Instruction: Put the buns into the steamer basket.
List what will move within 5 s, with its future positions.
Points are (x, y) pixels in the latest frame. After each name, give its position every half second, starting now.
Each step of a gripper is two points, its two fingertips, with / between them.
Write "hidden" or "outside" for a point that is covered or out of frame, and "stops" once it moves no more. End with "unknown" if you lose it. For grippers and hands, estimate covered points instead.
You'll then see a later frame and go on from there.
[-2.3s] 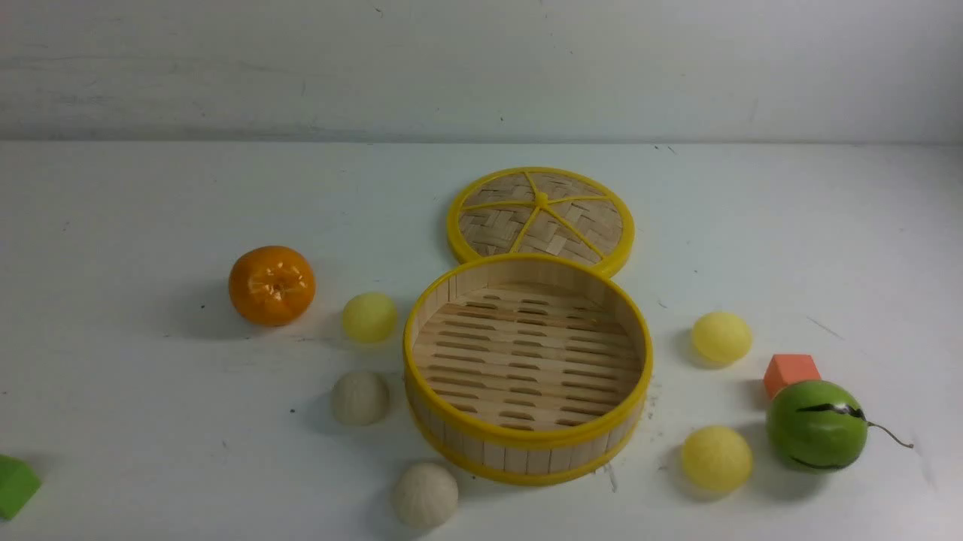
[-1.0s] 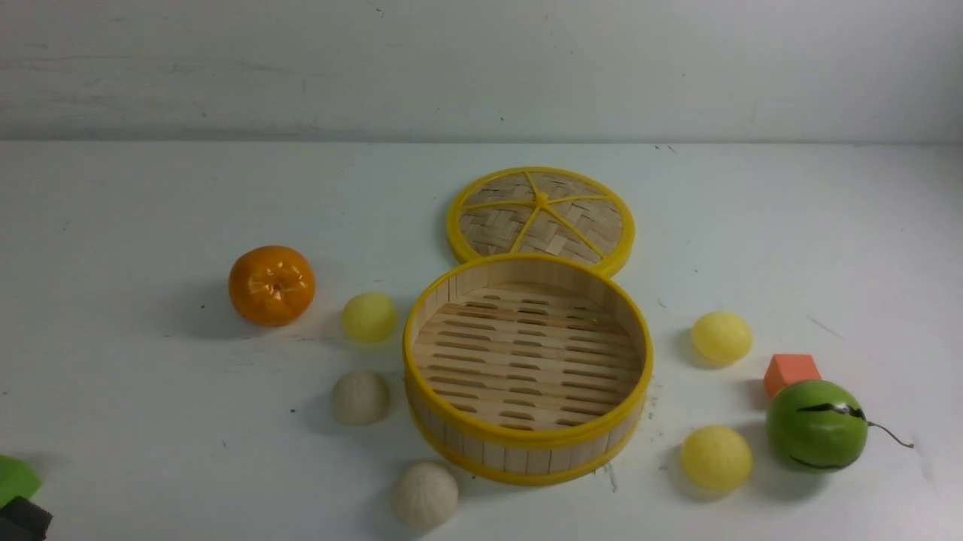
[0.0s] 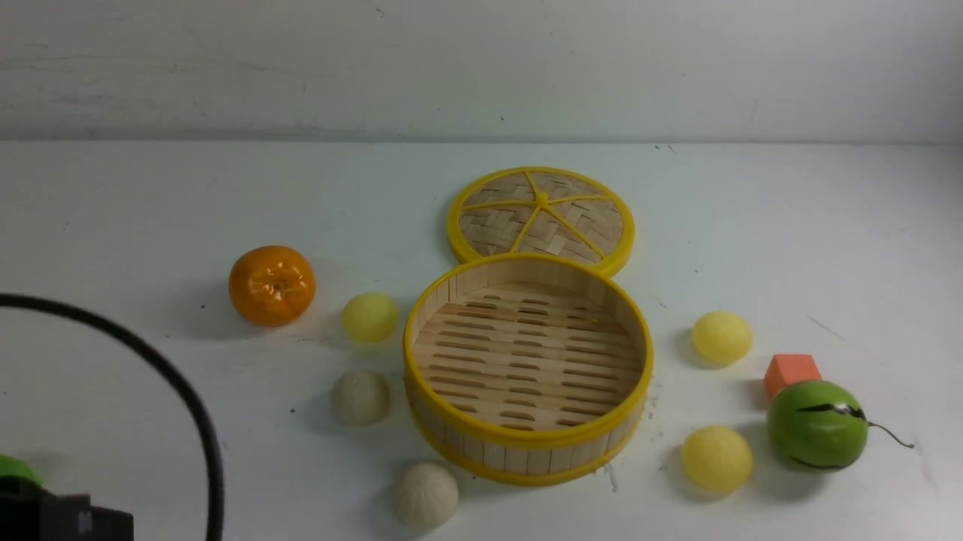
yellow bun: (369, 319) (369, 319) (369, 319) (369, 319) (373, 315) (370, 313) (438, 296) (487, 292) (486, 299) stops
robot's left gripper: (118, 493)/(120, 492) (332, 309)/(332, 309) (378, 275)/(378, 275) (370, 274)/(396, 278) (381, 275)/(405, 279) (382, 287)/(397, 289) (403, 221)/(403, 221) (518, 266)/(518, 266) (505, 265)/(534, 283) (368, 282)/(368, 282) (365, 355)/(386, 368)

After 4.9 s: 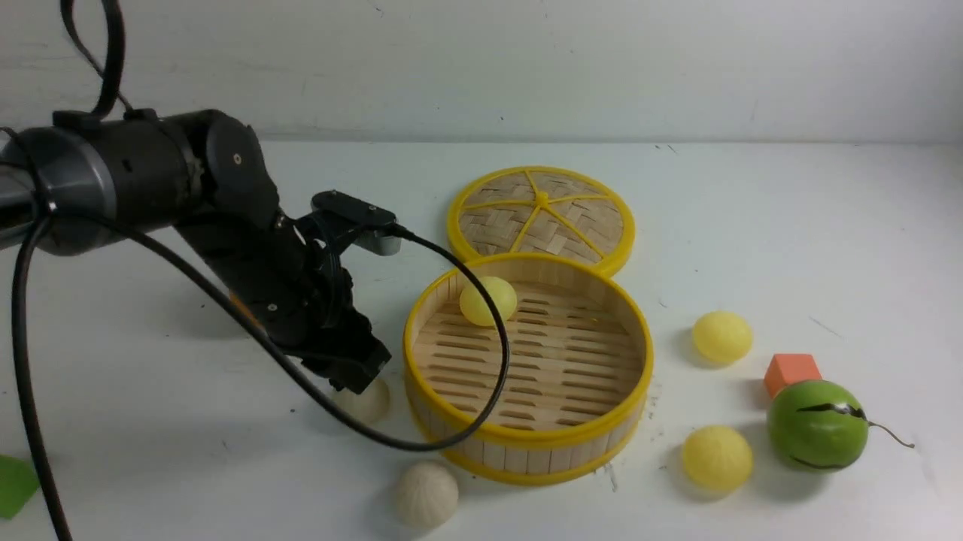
white bun: (360, 398) (360, 398) (359, 401) (356, 344) (442, 339) (460, 361) (453, 370) stops
robot's left gripper: (369, 350)/(382, 358) (365, 334)/(389, 348) (369, 345)/(390, 357) (357, 341)/(357, 341) (505, 296)/(505, 296) (489, 331)/(496, 335) (464, 249)/(482, 254) (433, 467)/(433, 467) (457, 450)/(486, 467) (448, 444)/(476, 461) (449, 459)/(475, 476)

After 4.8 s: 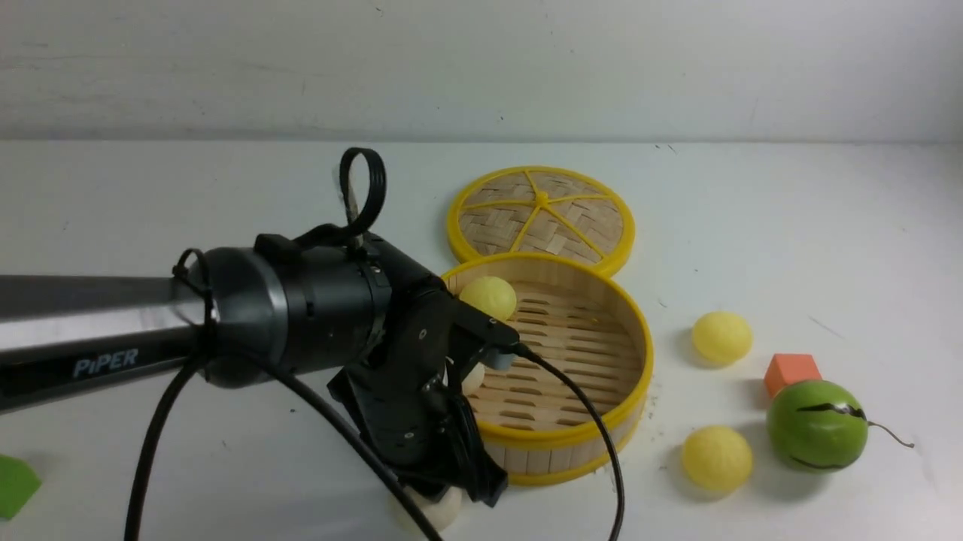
white bun: (429, 499) (408, 489) (470, 424) (526, 390) stops
robot's left gripper: (448, 452)/(475, 469) (453, 469)/(455, 470) (520, 317)/(520, 317) (565, 349)/(566, 349) (548, 350)/(576, 365) (474, 202)/(474, 202) (246, 471)/(246, 471) (230, 523)/(230, 523) stops
robot's right gripper: outside outside outside outside outside outside outside outside (894, 493)/(924, 490) (712, 445)/(740, 438) (689, 451)/(725, 442)

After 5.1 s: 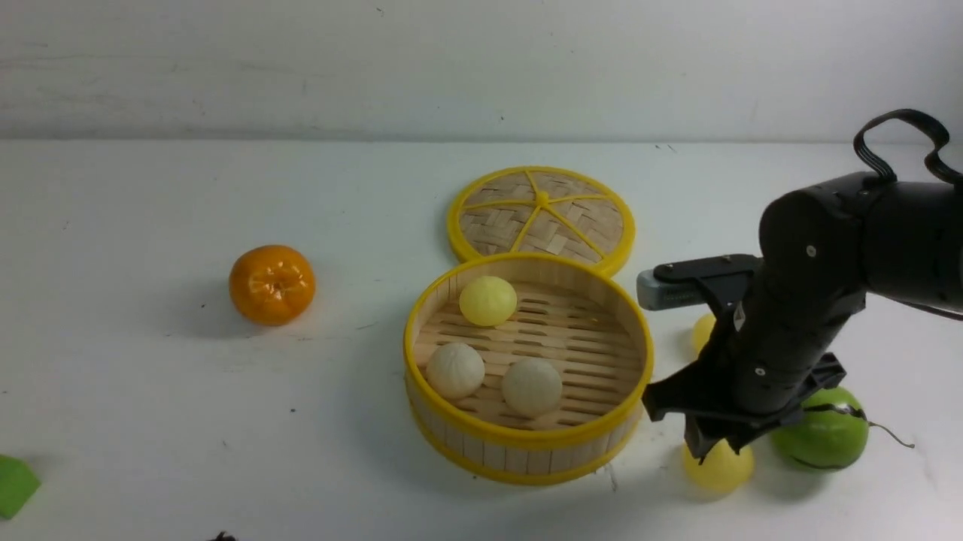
yellow bun: (716, 460) (703, 424) (686, 375) (668, 326) (622, 311) (564, 310) (547, 310) stops
robot's right gripper: (687, 451)/(723, 442) (694, 442)/(727, 436) (698, 453)/(721, 448) (717, 388)/(720, 387) (567, 298)/(570, 297) (538, 308)/(565, 301) (671, 211)/(710, 198) (711, 312)/(745, 310) (698, 322)/(732, 319) (706, 316)/(740, 314) (704, 323)/(730, 322)

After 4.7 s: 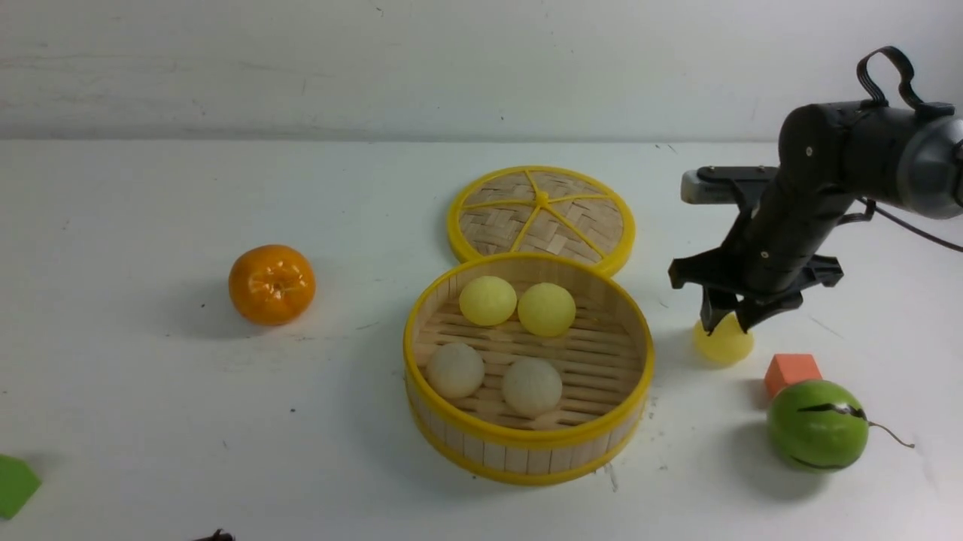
yellow bun: (724, 338) (721, 339) (703, 299) (647, 328) (591, 358) stops
robot's left gripper: (226, 519)/(235, 526) (226, 519)/(236, 527) (226, 519)/(236, 527) (226, 519)/(236, 527) (226, 519)/(236, 527) (226, 519)/(236, 527) (226, 519)/(236, 527) (227, 517)/(237, 526) (226, 517)/(238, 527) (225, 516)/(239, 527) (129, 471)/(142, 476)
robot's right gripper: (702, 325)/(736, 324) (709, 329)/(727, 329) (701, 286)/(703, 285) (597, 344)/(600, 343) (573, 349)/(621, 334) (807, 393)/(818, 391) outside outside outside stops

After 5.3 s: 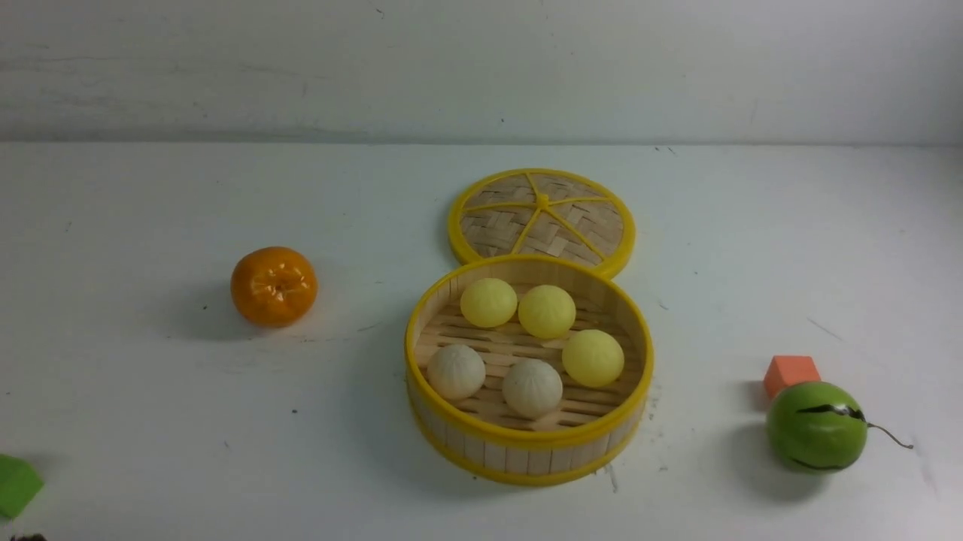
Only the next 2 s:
robot's left gripper: (16, 517)/(16, 517) outside stops

